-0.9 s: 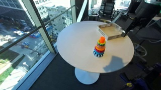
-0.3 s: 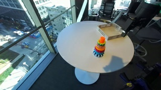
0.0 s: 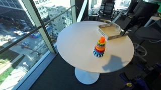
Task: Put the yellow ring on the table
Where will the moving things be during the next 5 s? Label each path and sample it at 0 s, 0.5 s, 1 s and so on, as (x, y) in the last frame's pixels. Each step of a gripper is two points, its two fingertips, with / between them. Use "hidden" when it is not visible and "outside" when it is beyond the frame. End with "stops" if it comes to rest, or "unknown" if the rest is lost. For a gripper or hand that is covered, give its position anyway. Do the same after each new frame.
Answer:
yellow-green ring: (102, 42) (102, 42) (102, 42) (102, 42) (102, 42) (102, 42) (102, 42) (102, 42) (102, 42) (103, 40) (104, 37)
gripper: (133, 33)/(122, 35) (126, 31)/(115, 34) (117, 35)/(108, 38) (113, 37)/(104, 40) (110, 39)/(102, 42) (107, 39)/(99, 42) (106, 40)/(98, 43) (106, 41)/(98, 43) (106, 41)/(98, 44) (106, 42)/(99, 44) (106, 39)/(98, 41)

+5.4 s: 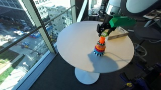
yellow-green ring: (104, 34) (110, 36) (116, 38) (119, 40) (117, 42) (115, 44) (113, 45) (112, 45) (111, 45) stops
gripper: (107, 35)/(100, 36) (115, 32)/(107, 33) (122, 36)/(114, 36) (123, 42)/(116, 42) (122, 45)/(115, 45) (118, 46)/(112, 46) (115, 47)/(109, 46) (115, 46)/(107, 46) (115, 45)/(106, 45) (118, 39)/(109, 39) (125, 34)/(114, 35)

